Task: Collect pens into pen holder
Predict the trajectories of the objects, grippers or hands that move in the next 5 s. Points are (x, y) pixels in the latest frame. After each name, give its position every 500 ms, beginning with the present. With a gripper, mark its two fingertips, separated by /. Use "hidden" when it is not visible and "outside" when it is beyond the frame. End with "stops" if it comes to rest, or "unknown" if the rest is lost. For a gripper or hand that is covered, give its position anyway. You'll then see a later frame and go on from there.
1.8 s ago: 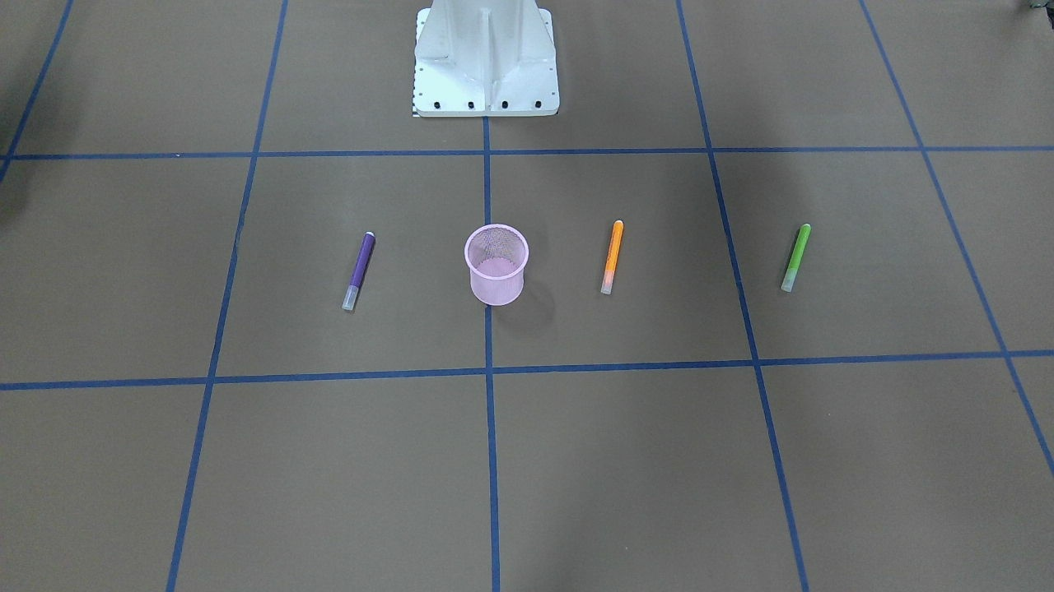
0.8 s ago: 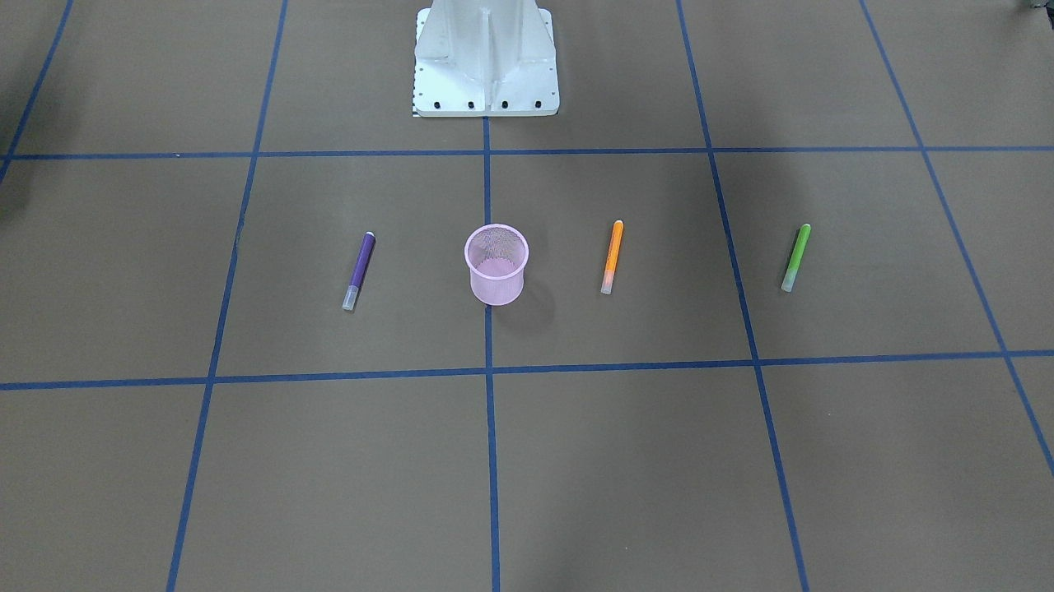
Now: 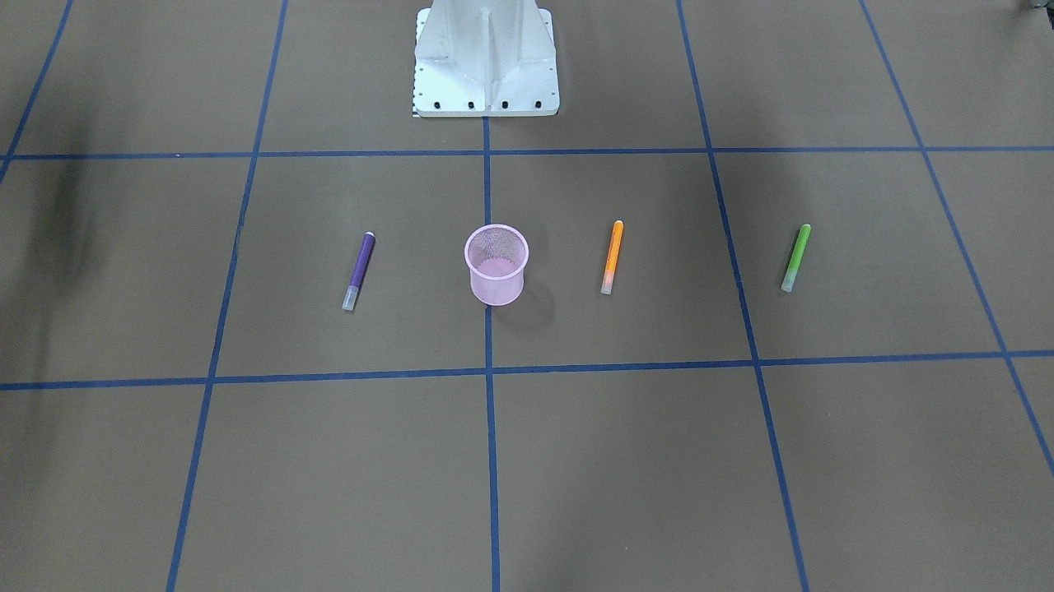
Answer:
yellow pen: hidden hidden (243, 255) (365, 243) (487, 230) (508, 237) (505, 246) (500, 254) (495, 263) stops
robot's left gripper: outside outside outside outside/(1048, 220) outside/(1048, 231) outside/(1048, 232) outside/(1048, 233) outside/(1006, 238) (953, 271)/(888, 242) (868, 269)/(813, 240) (837, 282)/(786, 254)
robot's right gripper: outside (63, 294)/(49, 302) (253, 270)/(240, 279) (444, 235)/(433, 243) (510, 232)/(498, 240) (518, 245)/(507, 251) (527, 238)/(495, 255) (530, 230)/(465, 259) (444, 273)/(369, 299) (291, 296)/(210, 326) (220, 303)/(137, 336)

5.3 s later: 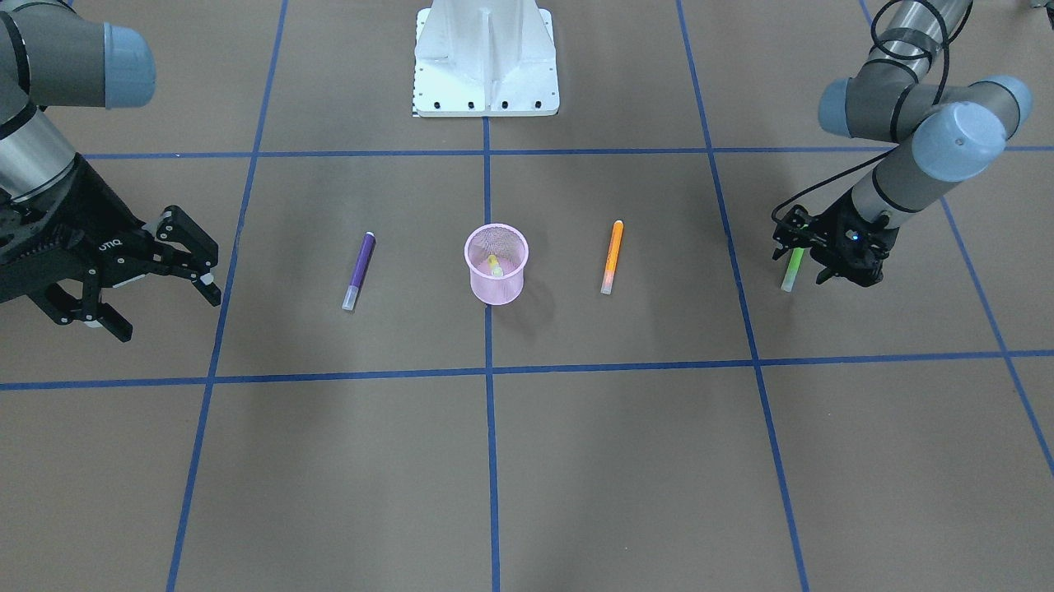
green pen: (795, 258) (795, 258) (795, 258) (795, 258) (794, 258) (782, 251) (770, 244) (704, 235) (616, 226) (529, 217) (510, 246)
robot's left gripper: (821, 282)/(778, 258) (808, 279)/(775, 259) (804, 278)/(777, 262) (801, 281)/(775, 266) (794, 283)/(777, 273) (784, 279)/(776, 274) (743, 253)/(734, 246) (671, 217)/(663, 206) (549, 213)/(540, 202) (509, 237)/(501, 227) (512, 251)/(504, 240)

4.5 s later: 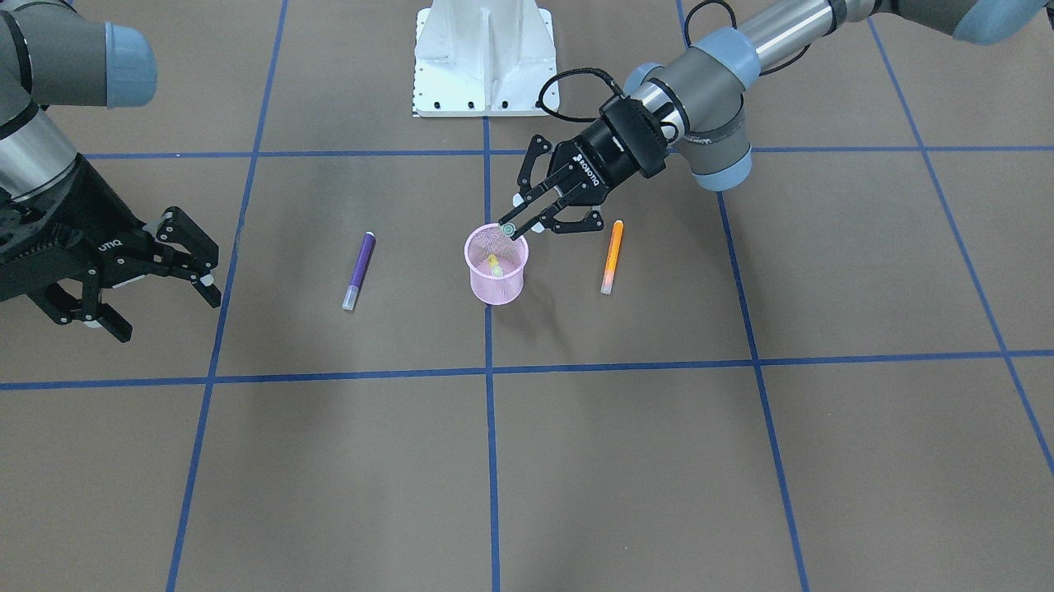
green pen: (527, 217) (510, 246) (499, 265) stops
robot's left gripper: (509, 237)/(501, 227) (512, 251)/(504, 240) (509, 259)/(480, 221) (543, 262)/(500, 210) (693, 249)/(638, 204) (926, 238)/(862, 197) (1035, 225)/(964, 188) (1042, 219)/(969, 182) (1046, 212)/(973, 176) stops
robot's right gripper: (217, 304)/(133, 336) (216, 305)/(133, 337) (216, 305)/(133, 337) (218, 303)/(136, 335) (247, 299)/(168, 326) (309, 293)/(237, 301) (364, 271)/(301, 268) (381, 285)/(329, 283) (374, 291)/(335, 289) (369, 290)/(339, 289) (358, 289)/(347, 289)

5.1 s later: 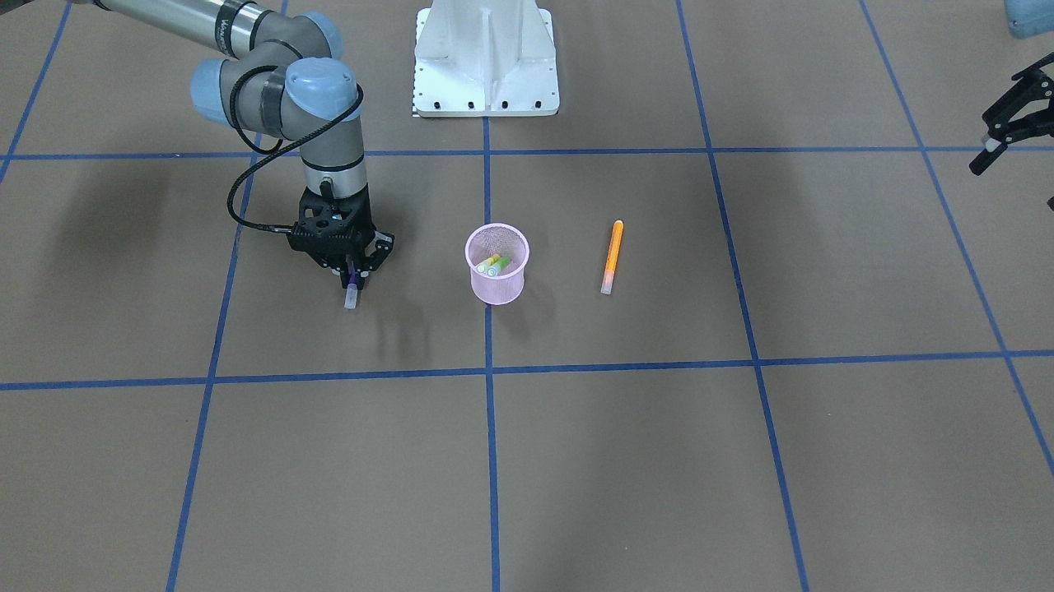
purple pen: (354, 271) (371, 265) (404, 252) (438, 239) (463, 238) (478, 250) (493, 263) stops
robot's left gripper: (1051, 208)/(977, 174) (1048, 208)/(975, 175) (1052, 217)/(979, 186) (1052, 227)/(978, 197) (1051, 230)/(978, 200) (1051, 232)/(978, 202) (1042, 230)/(969, 200) (946, 238)/(883, 205) (816, 254)/(757, 227) (703, 275)/(648, 253) (655, 293)/(604, 277)
robot's right gripper: (359, 289)/(348, 288) (366, 290)/(354, 289) (399, 284)/(386, 284) (449, 253)/(435, 254) (480, 255)/(466, 255) (490, 256)/(472, 256) (515, 237)/(455, 239) (476, 247)/(403, 247) (356, 283)/(272, 289) (171, 280)/(76, 303) (95, 275)/outside

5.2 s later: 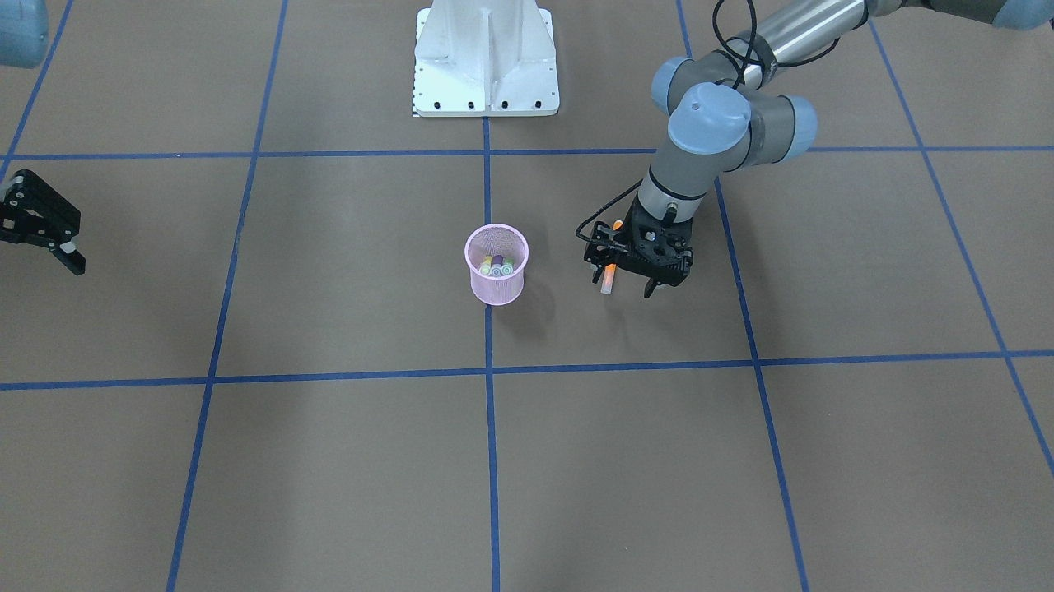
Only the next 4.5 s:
orange pen: (613, 257) (613, 257) (613, 257) (613, 257) (612, 257) (611, 258) (580, 234) (540, 206) (506, 206) (506, 229)
robot's left gripper: (646, 295)/(599, 281) (631, 291)/(597, 281) (627, 288)/(598, 279) (625, 286)/(599, 278) (619, 282)/(598, 274) (611, 281)/(602, 278) (580, 253)/(570, 248) (519, 223)/(508, 215) (488, 224)/(478, 215) (501, 252)/(491, 244)

